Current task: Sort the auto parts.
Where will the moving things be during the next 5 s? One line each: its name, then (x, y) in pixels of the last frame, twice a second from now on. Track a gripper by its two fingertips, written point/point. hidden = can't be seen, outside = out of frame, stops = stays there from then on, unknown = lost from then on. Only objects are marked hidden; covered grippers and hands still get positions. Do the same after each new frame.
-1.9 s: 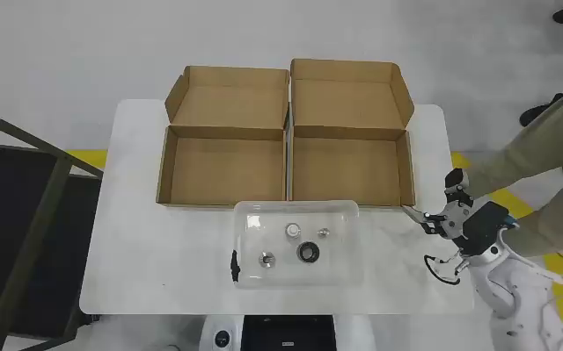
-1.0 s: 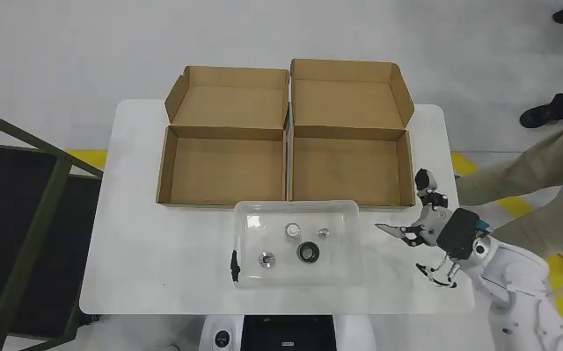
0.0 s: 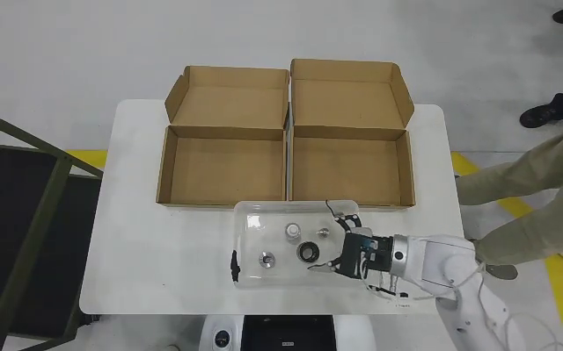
white spray bottle: (293, 232) (293, 232) (293, 232) (293, 232) (293, 232) (293, 232) (293, 232) (311, 213) (333, 191) (355, 168) (354, 162)
robot's right gripper: (309, 272)/(322, 205) (296, 270)/(308, 205) (287, 268)/(297, 205) (286, 262)/(294, 210) (286, 260)/(294, 209) (283, 254)/(289, 212) (284, 242)/(287, 221) (283, 241)/(285, 223) (294, 224)/(299, 203) (347, 171)/(353, 155) (376, 155)/(380, 143)

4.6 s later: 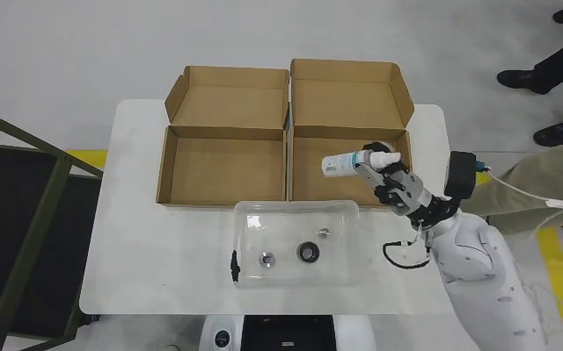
white spray bottle: (359, 163) (353, 161) (347, 159) (323, 160) stops
robot's right gripper: (358, 163)/(364, 149) (377, 154)/(381, 142) (349, 158)/(359, 145) (313, 162)/(323, 149) (310, 158)/(320, 147) (309, 160)/(319, 149) (302, 176)/(333, 140) (313, 191)/(346, 142) (318, 248)/(339, 187) (321, 264)/(337, 202) (319, 273)/(331, 211)

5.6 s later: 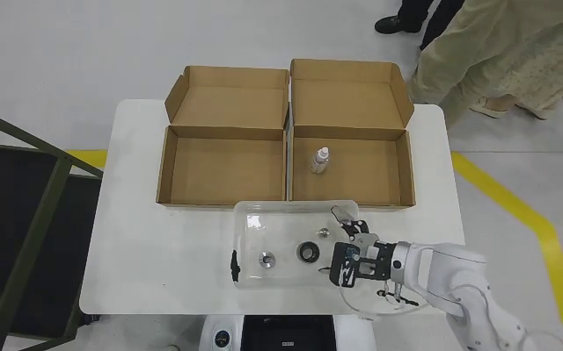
small metal part with yellowish end: (324, 233) (324, 233) (324, 233) hidden hidden hidden hidden hidden (309, 229) (324, 205) (351, 178)
robot's right gripper: (320, 273)/(331, 210) (320, 278)/(327, 214) (325, 266)/(332, 212) (322, 253)/(327, 222) (319, 250)/(324, 218) (321, 247)/(325, 218) (319, 243)/(322, 227) (318, 238)/(319, 231) (299, 241)/(299, 233) (315, 206)/(316, 199) (349, 177)/(349, 170)

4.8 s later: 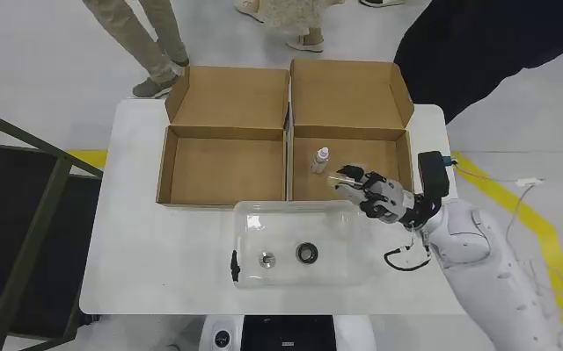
small metal part with yellowish end: (343, 183) (359, 174) (355, 174) (354, 174) (354, 175) (354, 175) hidden hidden (347, 192) stops
robot's right gripper: (337, 184)/(337, 177) (355, 177)/(355, 170) (345, 177)/(348, 172) (346, 173)/(349, 169) (345, 175)/(348, 171) (344, 176)/(347, 172) (331, 182)/(348, 161) (329, 199)/(357, 159) (322, 244)/(344, 182) (307, 273)/(320, 205) (302, 280)/(309, 217)

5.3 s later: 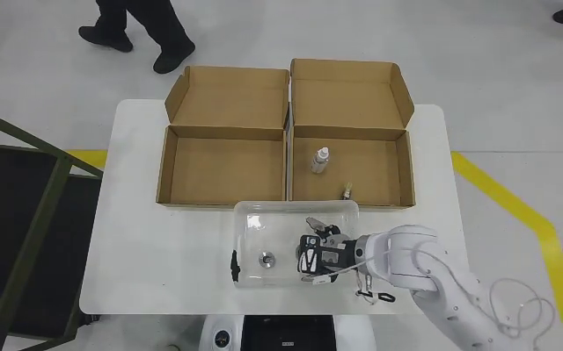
black cylindrical part: (307, 253) (307, 253) (304, 253) (300, 252) (296, 251) (291, 250) (291, 243) (293, 231) (295, 220) (294, 215) (287, 203)
robot's right gripper: (304, 283)/(309, 222) (304, 277)/(309, 228) (301, 270)/(303, 241) (301, 281)/(303, 227) (294, 266)/(295, 241) (288, 266)/(289, 241) (282, 260)/(283, 232) (287, 241)/(290, 215) (290, 228)/(294, 203) (290, 228)/(294, 203) (280, 217)/(286, 193)

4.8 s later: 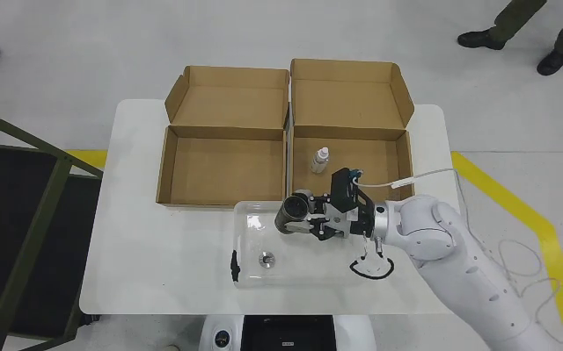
black cylindrical part: (291, 214) (280, 185) (267, 173) (263, 172) (261, 176) (260, 183) hidden (259, 187) stops
robot's right gripper: (286, 226)/(290, 201) (271, 195)/(280, 173) (257, 182)/(267, 163) (253, 176)/(266, 158) (253, 184)/(265, 166) (250, 189)/(265, 167) (236, 200)/(259, 157) (242, 241)/(259, 180) (250, 271)/(258, 212) (259, 277)/(264, 225) (265, 274)/(269, 233)

